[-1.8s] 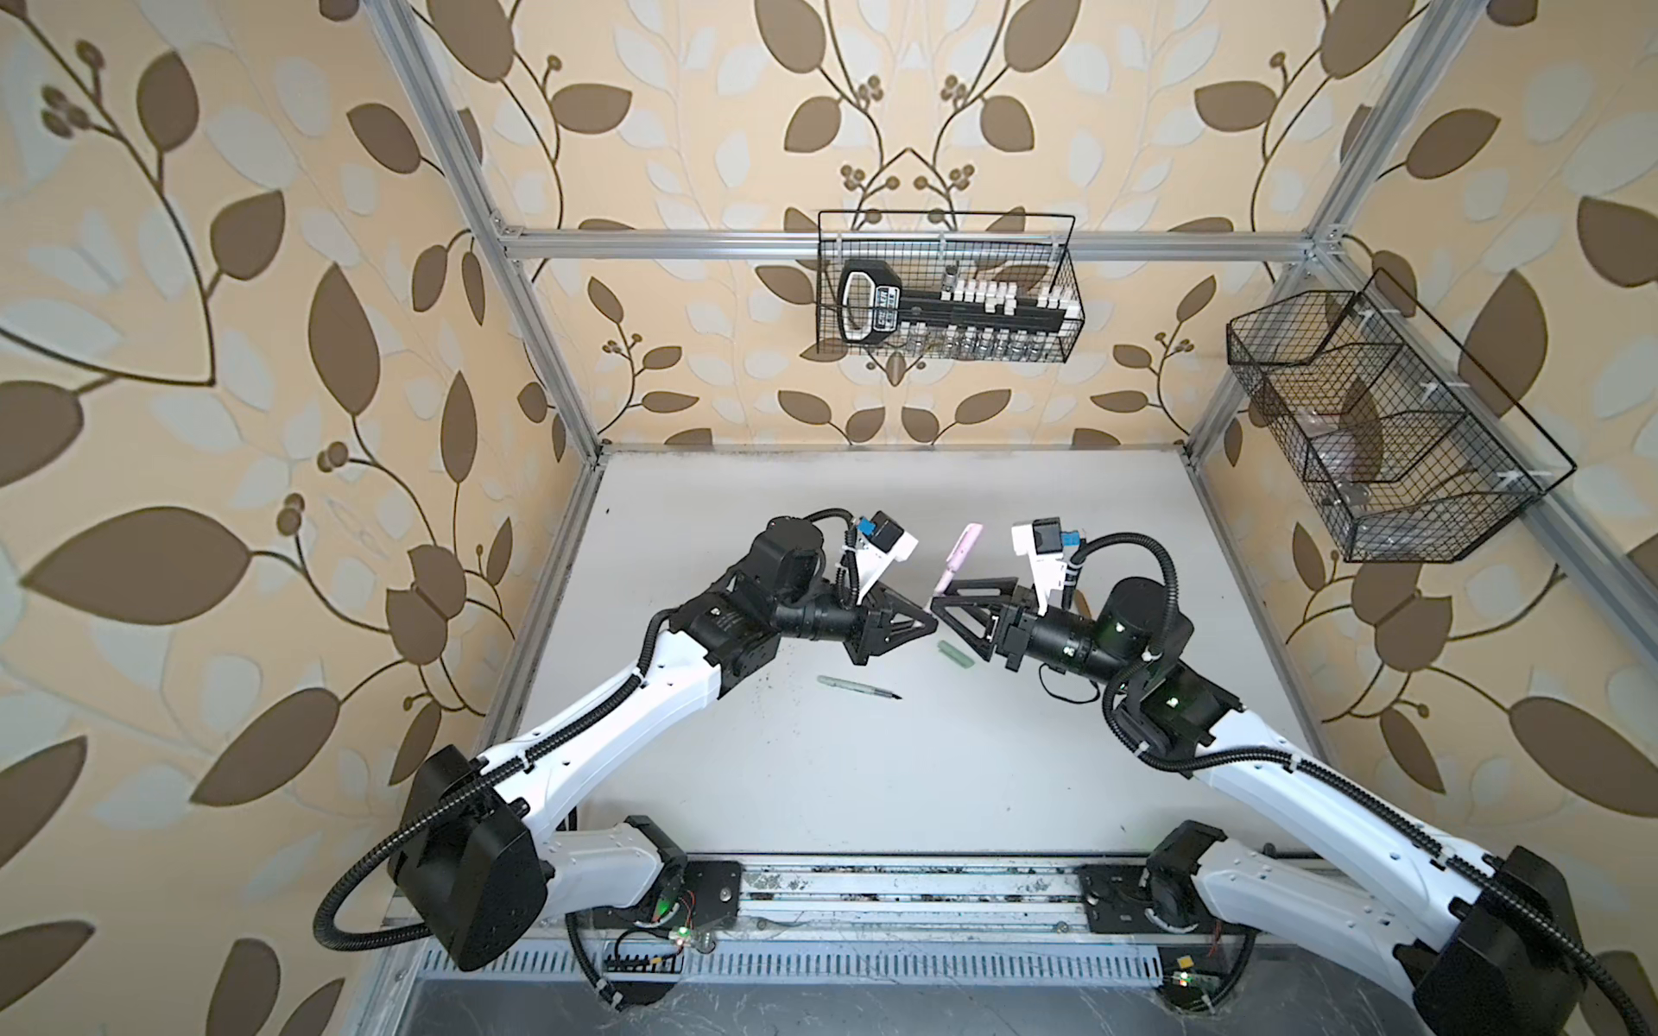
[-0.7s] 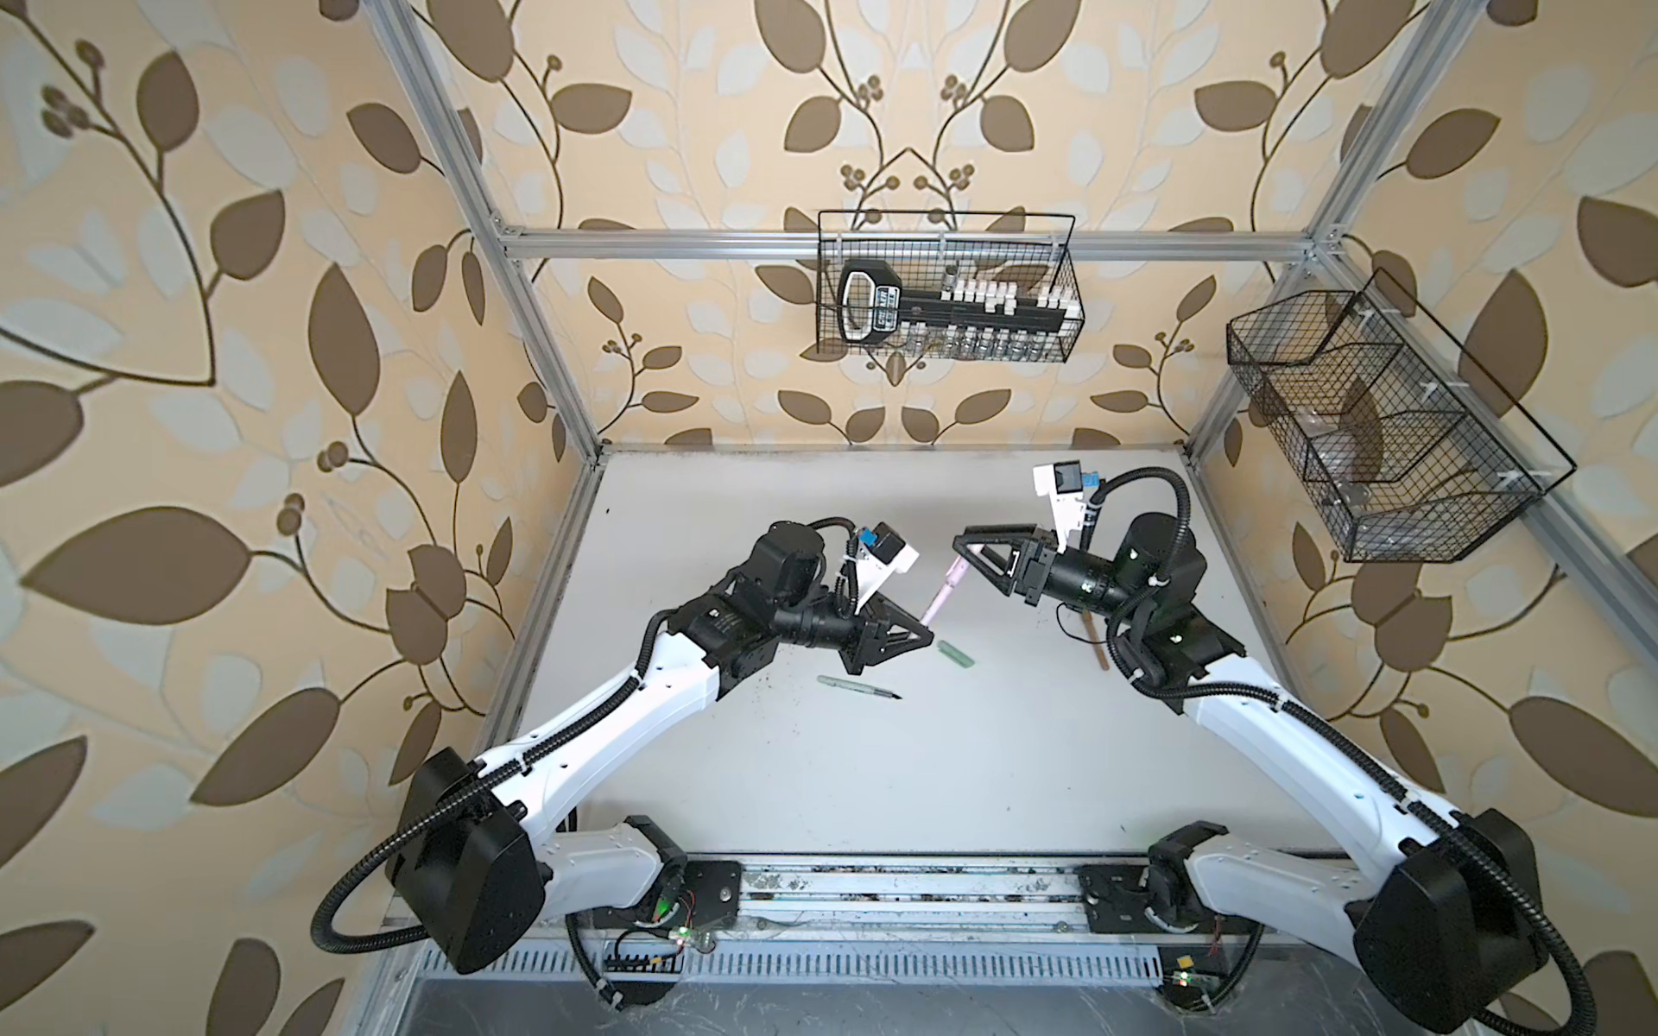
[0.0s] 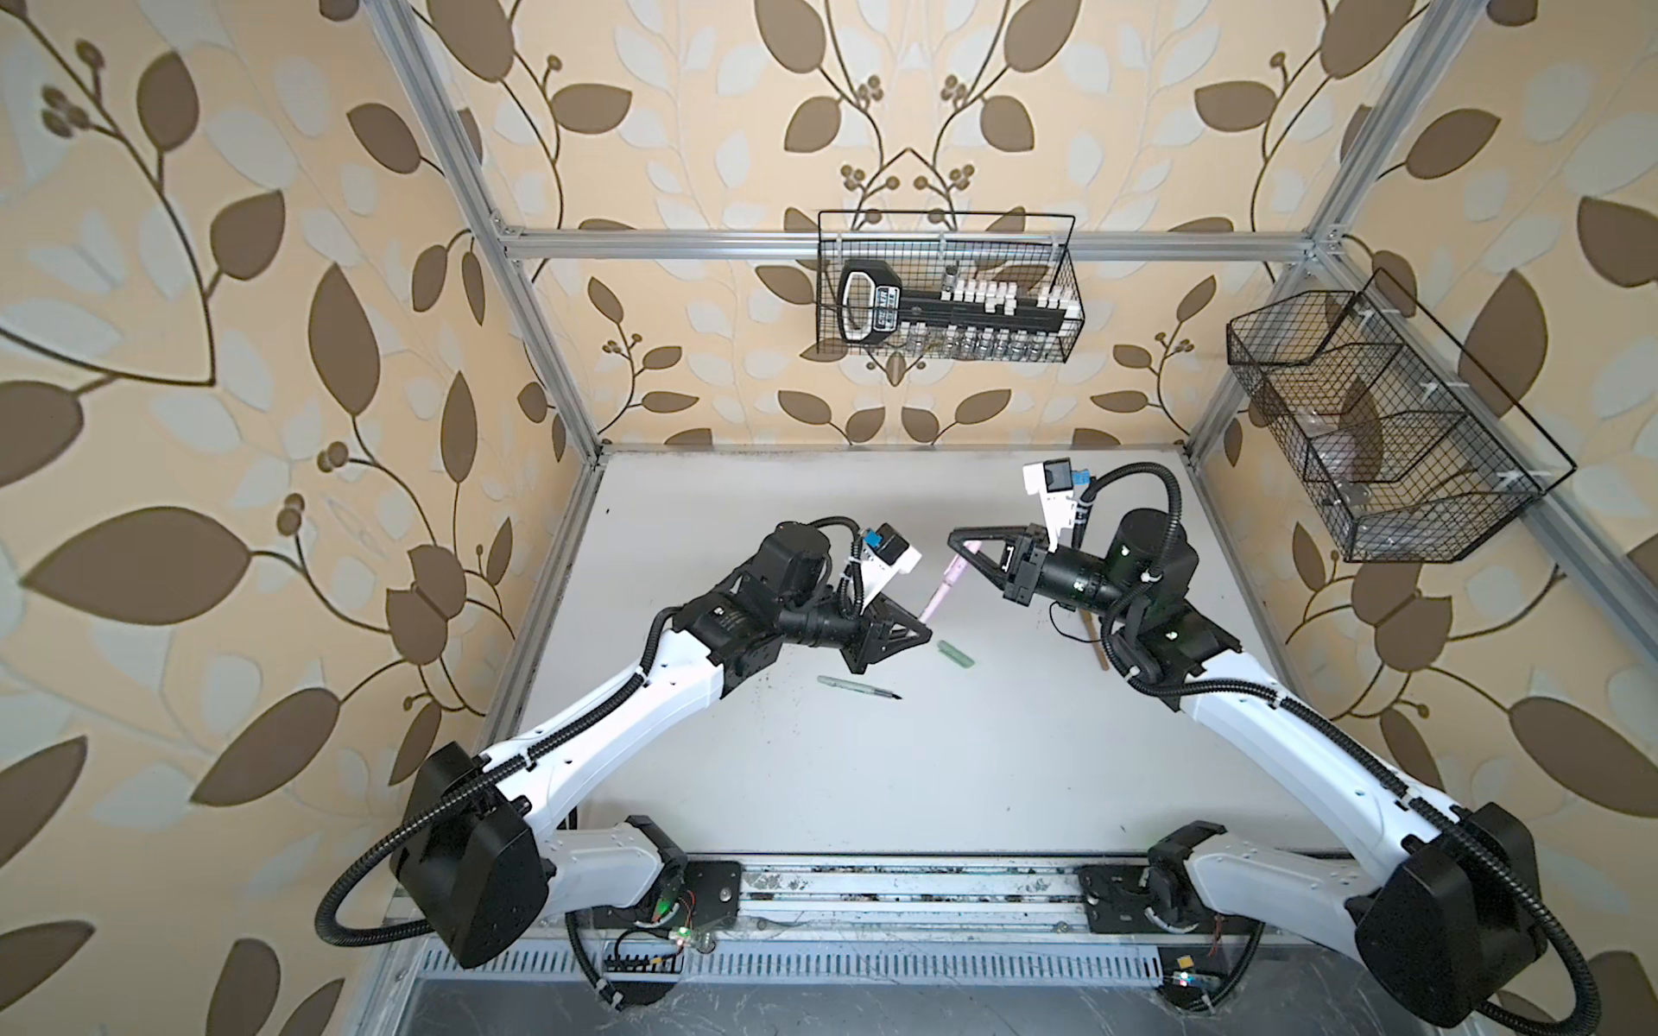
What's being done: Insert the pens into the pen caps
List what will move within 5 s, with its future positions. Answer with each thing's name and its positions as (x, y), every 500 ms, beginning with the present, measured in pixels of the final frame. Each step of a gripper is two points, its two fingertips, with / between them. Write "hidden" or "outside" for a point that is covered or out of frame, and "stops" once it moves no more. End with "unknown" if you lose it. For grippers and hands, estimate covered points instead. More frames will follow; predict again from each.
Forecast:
pink pen with cap: (946, 585) (951, 572) (949, 567) (947, 557) (942, 529) (939, 517) (947, 558) (959, 567) (990, 593) (1020, 621) (1040, 656)
robot's left gripper: (923, 627)/(926, 631) (930, 610)/(933, 614) (928, 604)/(931, 608) (927, 599)/(930, 602) (927, 596)/(929, 600) (919, 571)/(922, 575) (932, 607)/(935, 611) (936, 613)/(940, 617) (910, 597)/(948, 633) (800, 591)/(865, 614) (771, 612)/(839, 628)
robot's right gripper: (951, 539)/(952, 538) (957, 526)/(959, 525) (956, 523)/(958, 522) (956, 518)/(958, 518) (956, 515)/(959, 515) (950, 576)/(970, 564) (940, 564)/(957, 552) (938, 556)/(944, 551) (955, 540)/(957, 539) (1011, 614)/(1015, 614) (1039, 659)/(1043, 658)

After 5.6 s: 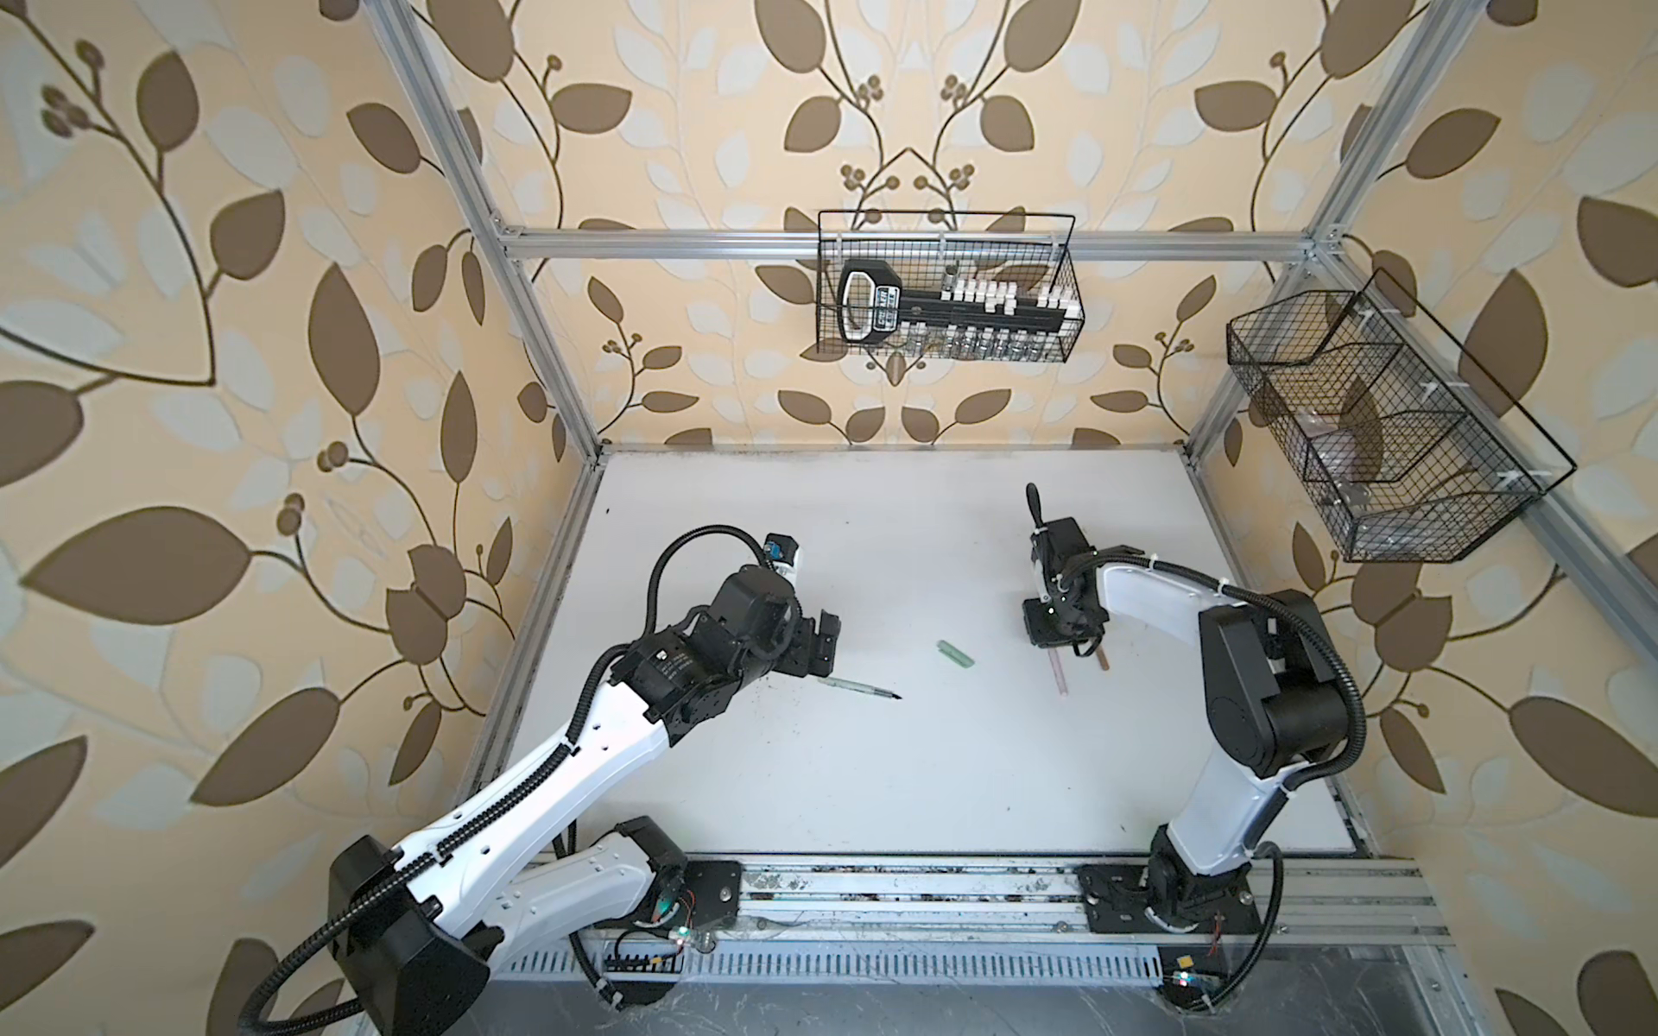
green pen: (860, 686) (860, 686) (860, 686) (860, 686) (860, 688) (865, 717) (870, 744) stops
robot's left gripper: (769, 613)/(837, 628) (764, 616)/(832, 630) (717, 615)/(788, 611) (691, 620)/(762, 607) (682, 625)/(754, 611) (688, 629)/(759, 616) (703, 638)/(772, 626) (717, 641)/(783, 630) (779, 683)/(832, 668) (816, 727)/(865, 726) (837, 744)/(882, 757)
robot's right gripper: (1041, 639)/(1054, 637) (1029, 609)/(1058, 605) (896, 657)/(920, 637) (835, 691)/(857, 665) (819, 696)/(838, 670) (829, 730)/(843, 706) (862, 739)/(888, 721) (864, 796)/(902, 786) (863, 760)/(903, 758) (875, 733)/(913, 736) (895, 713)/(930, 718)

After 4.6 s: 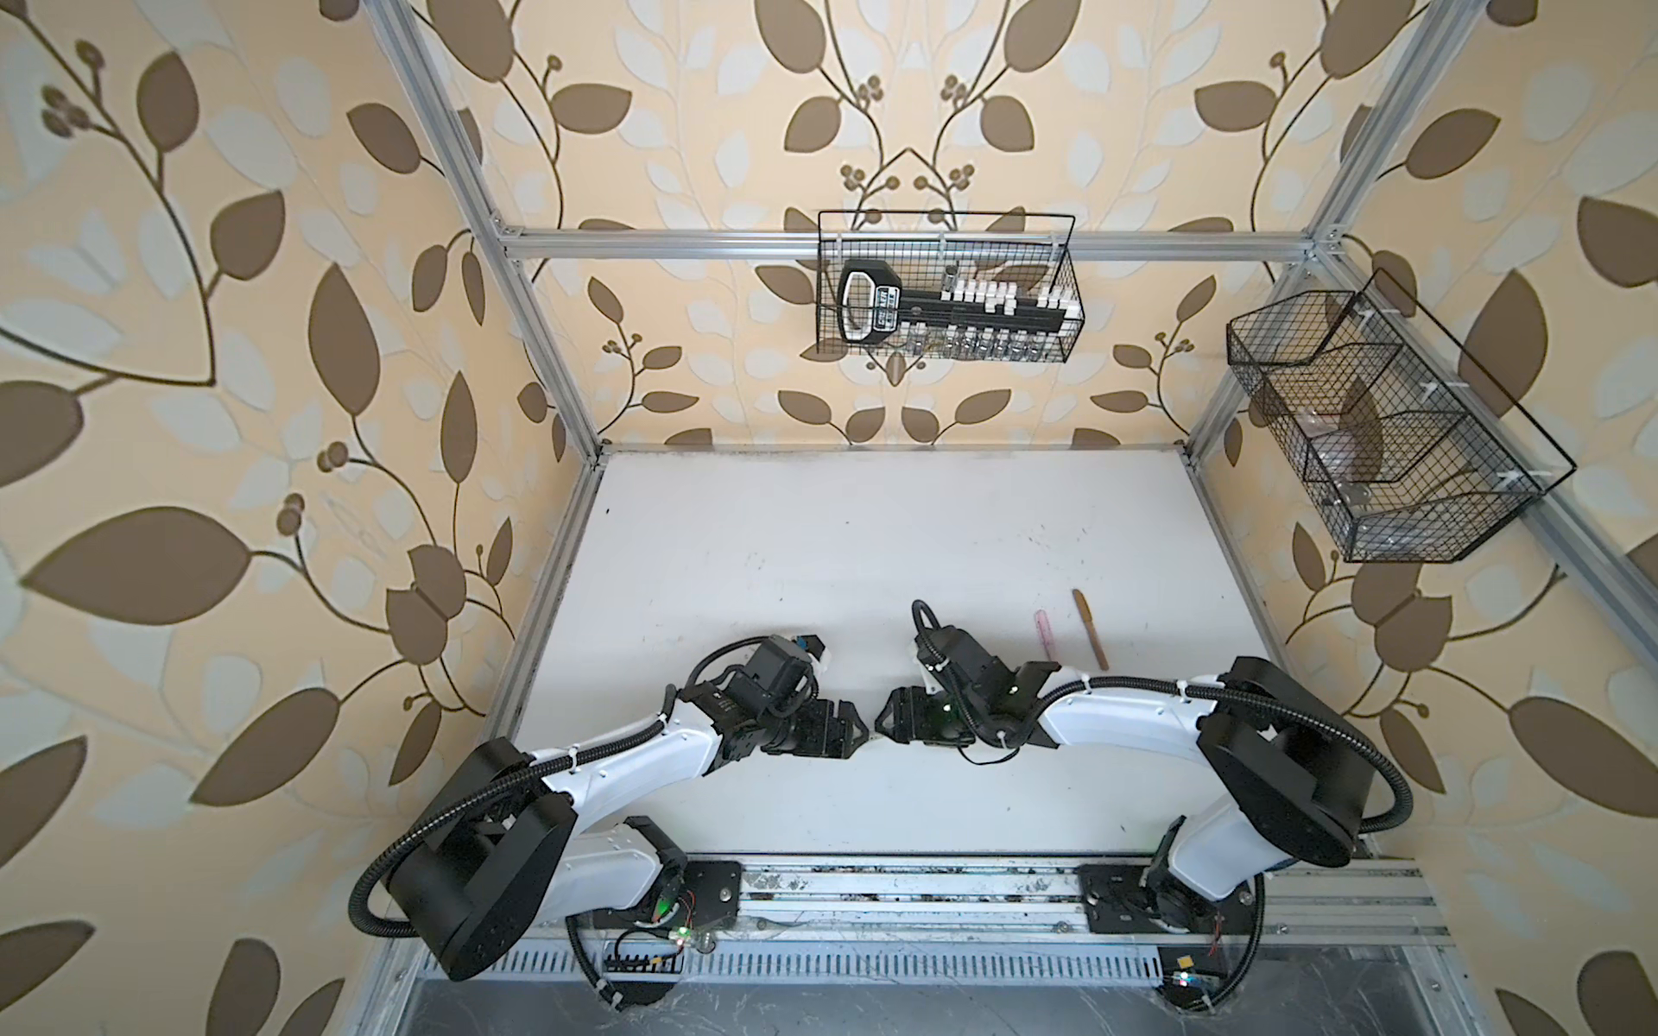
green pen: (870, 746) (874, 746) (878, 748) (881, 751) (878, 754) hidden (883, 743) (893, 723) (897, 714) (900, 704) (904, 689)
robot's left gripper: (816, 734)/(865, 736) (838, 744)/(878, 757) (849, 756)/(880, 773) (857, 761)/(879, 775) (852, 776)/(869, 788) (856, 780)/(861, 784) (866, 765)/(870, 768) (879, 742)/(884, 744) (889, 733)/(893, 735) (872, 718)/(912, 744) (891, 681)/(926, 704)
robot's right gripper: (879, 725)/(915, 729) (897, 713)/(932, 718) (916, 704)/(950, 708) (934, 707)/(967, 712) (932, 707)/(964, 712) (937, 715)/(969, 721) (909, 732)/(939, 740) (896, 703)/(919, 714) (894, 680)/(909, 689) (903, 672)/(905, 673) (915, 633)/(917, 633)

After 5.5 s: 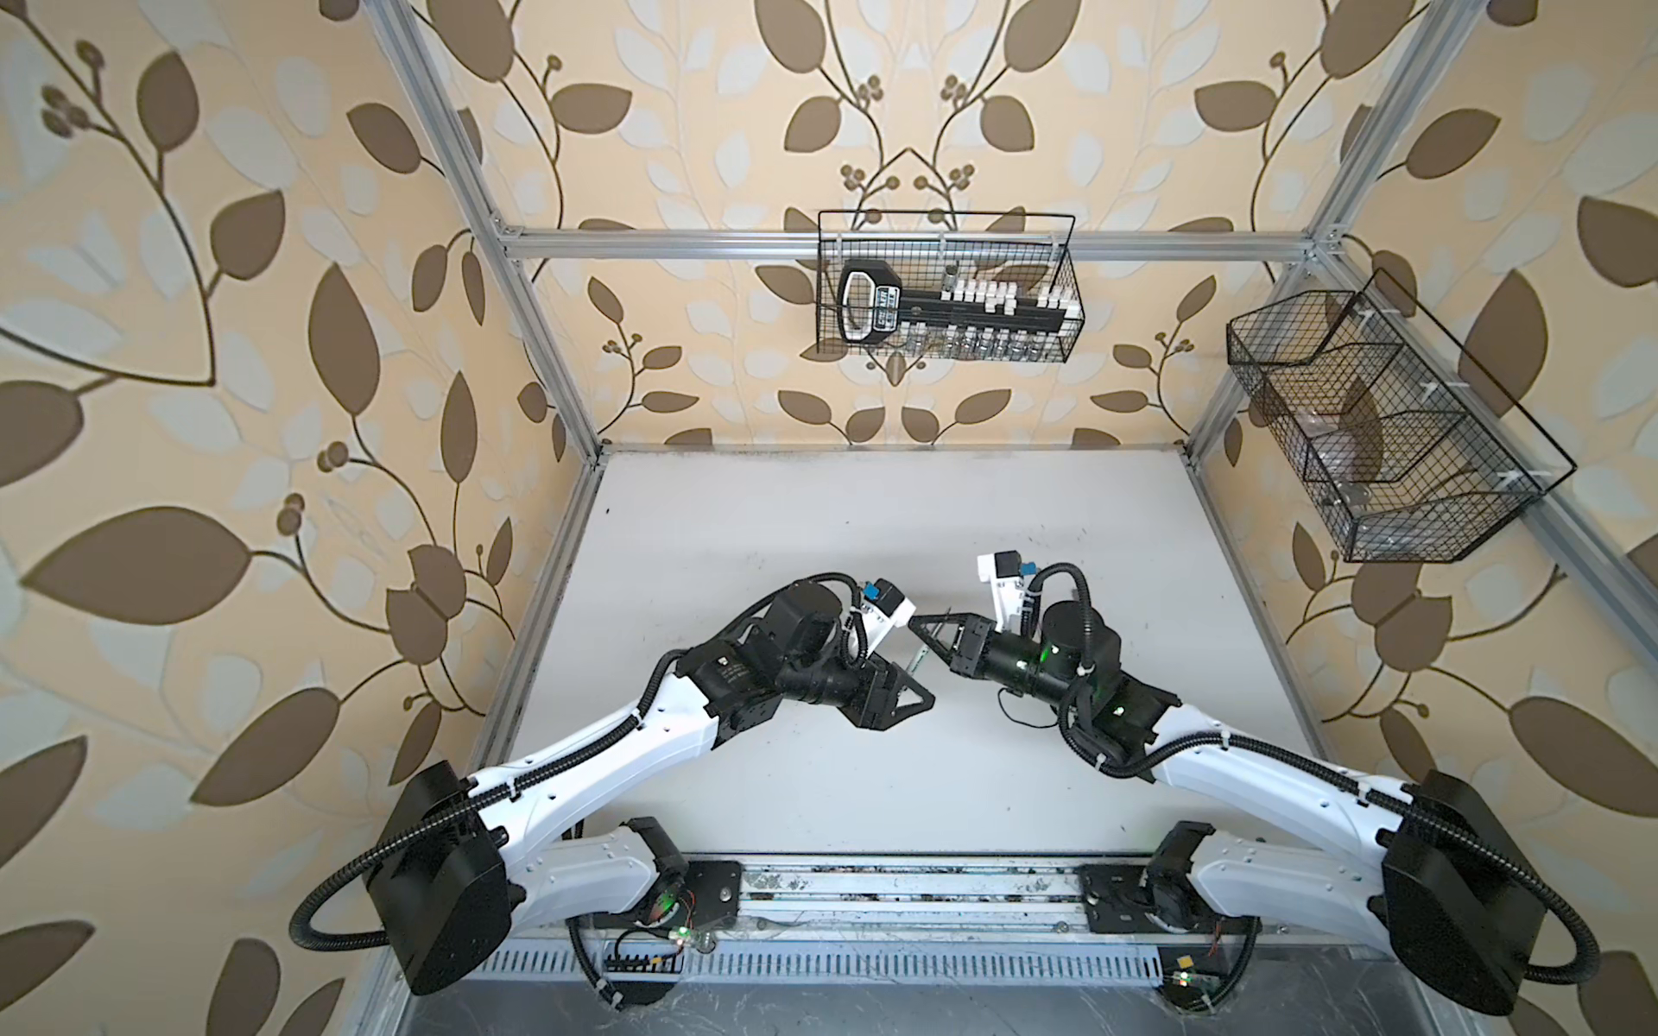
green pen: (907, 673) (909, 667) (915, 663) (919, 631) (913, 629) (904, 637) (898, 637) (894, 634) (891, 632) (885, 638) (875, 636)
robot's left gripper: (911, 686)/(932, 703) (917, 683)/(931, 694) (919, 685)/(924, 689) (915, 664)/(920, 668) (899, 664)/(904, 670) (889, 675)/(893, 681) (885, 672)/(889, 678) (881, 669)/(885, 675) (879, 668)/(884, 673) (877, 670)/(881, 676) (864, 674)/(869, 680)
robot's right gripper: (913, 622)/(914, 622) (914, 620)/(915, 620) (913, 621)/(915, 622) (954, 625)/(980, 623) (955, 641)/(986, 632) (941, 661)/(964, 647) (920, 642)/(945, 630) (912, 656)/(937, 645) (954, 701)/(975, 693) (960, 676)/(979, 666) (953, 670)/(967, 661)

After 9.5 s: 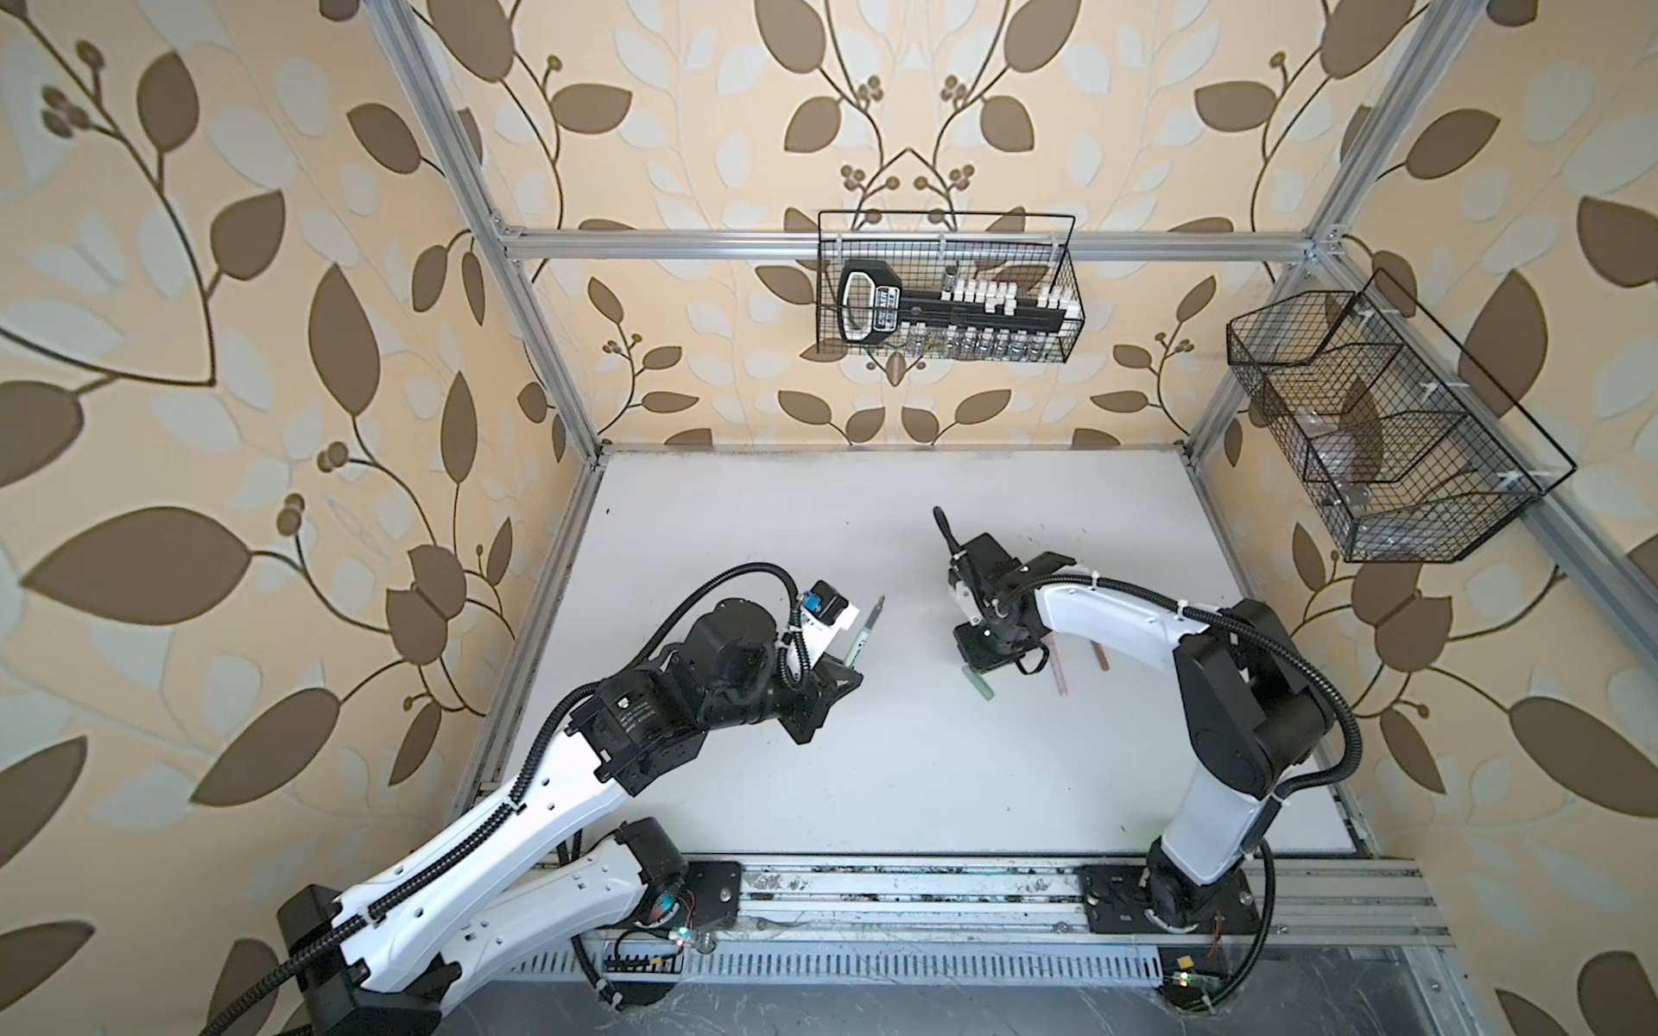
green pen: (863, 637) (865, 637) (863, 637) (863, 637) (863, 637) (863, 637) (863, 637) (863, 637) (868, 635) (894, 646) (909, 650)
green pen cap: (979, 684) (979, 684) (979, 684) hidden hidden hidden (987, 679) (987, 681) (995, 676) (975, 639) (969, 593)
robot's left gripper: (853, 674)/(859, 680) (855, 675)/(860, 680) (854, 674)/(859, 680) (854, 674)/(859, 680) (854, 674)/(859, 680) (854, 674)/(859, 680) (854, 674)/(859, 680) (854, 674)/(859, 680) (858, 674)/(864, 679) (886, 688)/(890, 693) (902, 691)/(906, 696)
robot's right gripper: (972, 663)/(984, 658) (969, 678)/(981, 672) (973, 681)/(983, 674) (970, 683)/(979, 677) (968, 683)/(980, 675) (970, 681)/(981, 673) (975, 675)/(989, 667) (973, 676)/(983, 670) (980, 669)/(988, 666) (962, 620)/(970, 619) (970, 560)/(975, 560)

